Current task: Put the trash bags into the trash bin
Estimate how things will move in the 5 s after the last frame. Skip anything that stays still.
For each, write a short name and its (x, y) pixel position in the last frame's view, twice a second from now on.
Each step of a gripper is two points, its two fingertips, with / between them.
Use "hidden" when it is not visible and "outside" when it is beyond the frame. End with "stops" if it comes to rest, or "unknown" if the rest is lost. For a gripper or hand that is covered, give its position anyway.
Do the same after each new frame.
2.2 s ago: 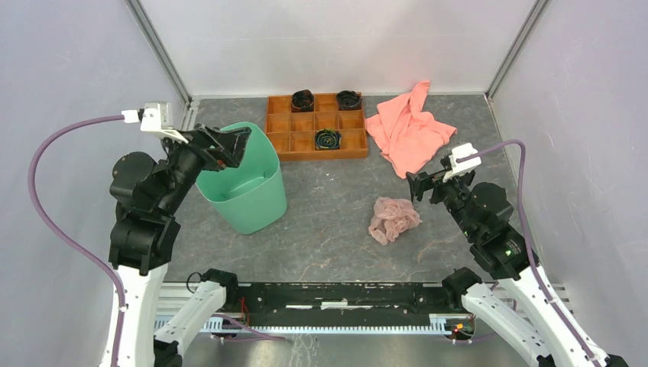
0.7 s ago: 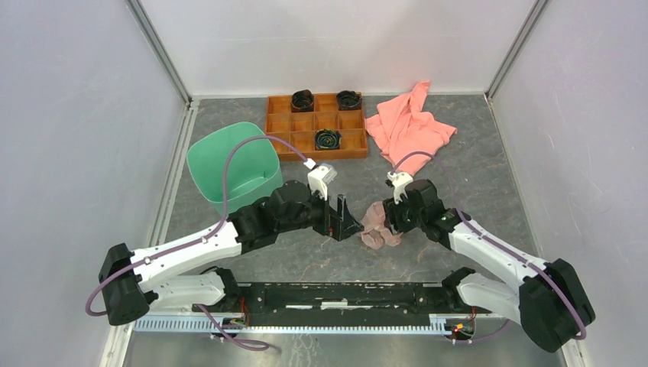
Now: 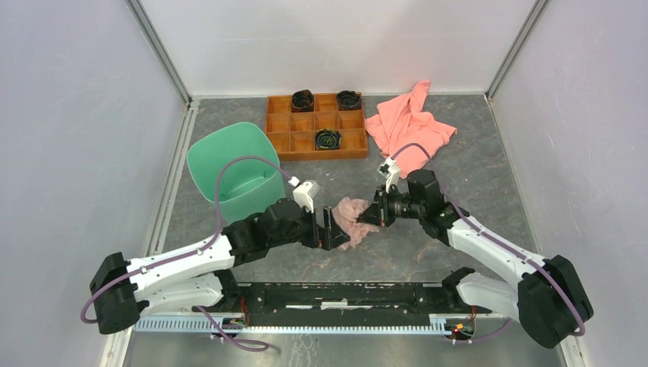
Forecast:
pink plastic trash bag: (352, 221) (347, 218) (339, 222) (332, 224) (329, 225) (342, 205) (360, 199) (372, 214) (380, 218) stops
robot's left gripper: (328, 232)/(348, 237) (327, 233)/(327, 233) (319, 223)/(319, 223) (320, 224)/(320, 224) (319, 228)/(319, 228) (321, 224)/(321, 224) (315, 197)/(321, 200) (317, 232)/(338, 241) (353, 244)/(367, 246) (356, 248)/(364, 248) (356, 239)/(366, 239)
robot's right gripper: (358, 218)/(358, 218) (360, 218)/(361, 218) (371, 208)/(384, 198) (374, 205)/(393, 191) (349, 226)/(361, 207) (366, 192)/(366, 192) (405, 170)/(405, 170) (395, 217)/(395, 217) (408, 216)/(408, 216) stops

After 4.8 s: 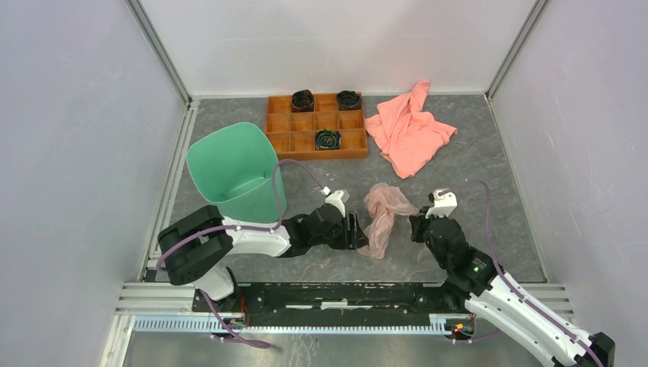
pink plastic trash bag: (384, 216) (381, 213) (371, 207) (363, 198) (385, 123) (356, 183) (343, 199) (382, 104) (378, 123) (361, 143) (366, 129)
robot's left gripper: (354, 240)/(368, 241) (352, 226)/(352, 226) (322, 116)/(322, 116) (315, 203)/(315, 203) (286, 99)/(286, 99) (329, 136)/(329, 136) (328, 164)/(328, 164) (281, 72)/(281, 72) (327, 172)/(327, 172) (313, 151)/(313, 151) (310, 103)/(310, 103)
robot's right gripper: (410, 216)/(410, 216) (412, 217)/(412, 217) (405, 126)/(405, 126) (399, 220)/(399, 220) (470, 122)/(470, 122) (411, 152)/(411, 152) (389, 182)/(389, 182) (483, 106)/(483, 106) (398, 187)/(398, 187) (403, 149)/(403, 149) (425, 103)/(425, 103)

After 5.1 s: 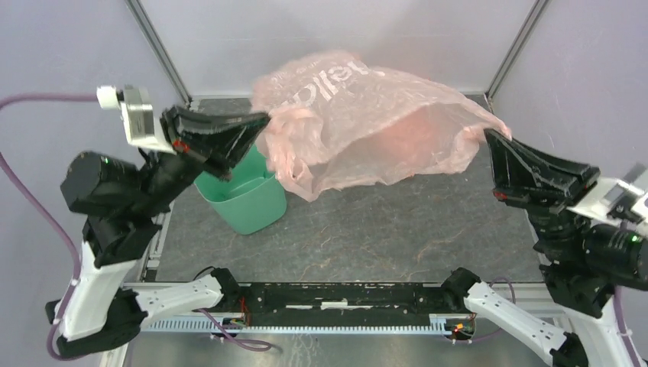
pink plastic trash bag: (370, 124) (368, 149) (383, 136) (362, 150) (355, 162) (361, 158) (356, 180) (350, 201) (351, 207) (352, 208) (358, 200)
robot's left gripper: (279, 113)/(279, 113) (319, 161)/(319, 161) (304, 173)/(319, 185) (311, 198)/(330, 213) (292, 221)/(315, 227) (299, 217)/(323, 223) (330, 211)/(330, 211) (355, 201)/(355, 201) (349, 193)/(349, 193) (352, 190)/(352, 190) (355, 181)/(362, 183)
robot's right gripper: (478, 121)/(478, 121) (395, 175)/(395, 175) (402, 166)/(402, 166) (383, 161)/(383, 161) (378, 172)/(378, 172) (390, 171)/(390, 171) (393, 176)/(393, 176) (347, 198)/(347, 198) (350, 194)/(350, 193) (343, 205)/(351, 186) (348, 191)/(348, 191)

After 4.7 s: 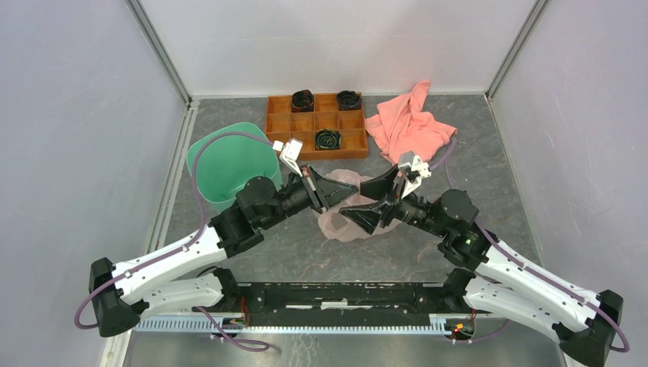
pink plastic trash bag: (352, 206) (362, 196) (380, 188) (385, 189) (386, 189) (426, 187) (415, 175) (343, 141) (321, 138) (357, 157) (354, 164)
green trash bin: (238, 177) (238, 177) (238, 177) (239, 177) (254, 178) (308, 191) (331, 197) stops
robot's left gripper: (357, 187)/(357, 187) (320, 167)/(342, 169) (241, 150)/(274, 147) (267, 169)/(289, 171) (294, 173)/(294, 173) (358, 215)/(359, 215) (345, 209)/(360, 223) (264, 190)/(277, 204) (245, 179)/(261, 188) (278, 154)/(307, 156) (309, 178)/(324, 179)
robot's right gripper: (340, 208)/(349, 187) (369, 184)/(369, 184) (405, 178)/(405, 178) (405, 182)/(405, 182) (406, 179)/(406, 179) (446, 145)/(446, 145) (413, 110)/(413, 110) (356, 85)/(356, 85) (415, 104)/(415, 104) (422, 124)/(422, 124) (395, 116)/(395, 116)

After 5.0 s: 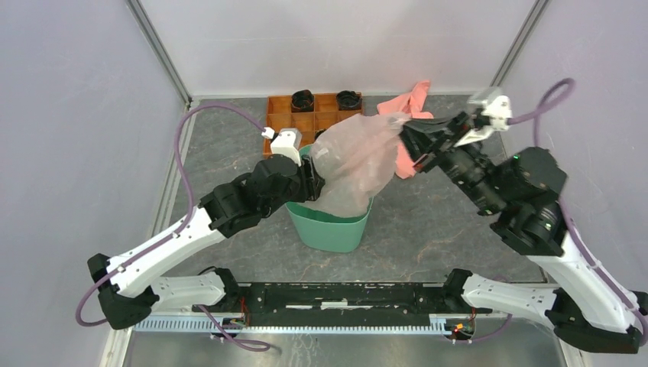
pink plastic trash bag: (353, 164) (330, 178) (336, 181) (342, 182) (345, 183) (343, 182) (338, 182) (333, 182) (331, 189) (342, 187) (343, 177)
green trash bin: (331, 197) (333, 196) (343, 194) (349, 193) stops
robot's left gripper: (308, 180)/(323, 180) (283, 181)/(306, 185) (290, 200)/(311, 201) (294, 183)/(322, 187) (310, 155)/(334, 159) (325, 167)/(326, 167) (309, 180)/(309, 180) (305, 184)/(305, 184) (287, 203)/(287, 203) (281, 189)/(281, 189) (288, 136)/(288, 136)
robot's right gripper: (389, 117)/(389, 117) (326, 152)/(326, 152) (329, 159)/(329, 159) (344, 156)/(344, 156) (340, 159)/(340, 159) (340, 165)/(348, 155) (356, 168)/(381, 145) (329, 165)/(345, 156) (350, 153)/(350, 153) (398, 175)/(398, 175) (394, 163)/(394, 163)

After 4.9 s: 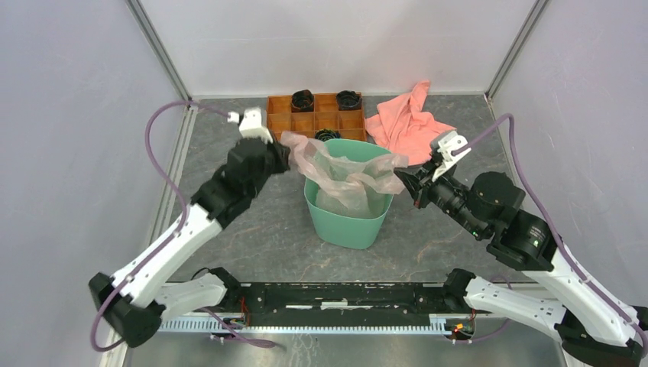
pink plastic trash bag: (343, 176) (343, 181) (340, 182) (340, 181) (341, 187) (342, 191) (339, 186) (341, 182) (345, 188) (349, 193) (349, 196)
robot's left gripper: (288, 148)/(288, 148) (273, 152)/(295, 151) (291, 193)/(303, 186) (323, 192)/(325, 191) (301, 201)/(301, 201) (310, 214)/(310, 214) (311, 214)/(311, 214) (312, 215)/(312, 215) (313, 227)/(313, 227) (319, 234)/(319, 234) (318, 235)/(318, 235)
robot's right gripper: (395, 167)/(395, 167) (397, 166)/(397, 166) (384, 169)/(384, 169) (387, 170)/(387, 170) (433, 173)/(434, 173) (410, 205)/(439, 187) (378, 219)/(397, 205) (371, 172)/(394, 170) (407, 170)/(407, 170) (414, 196)/(414, 196) (413, 214)/(413, 214)

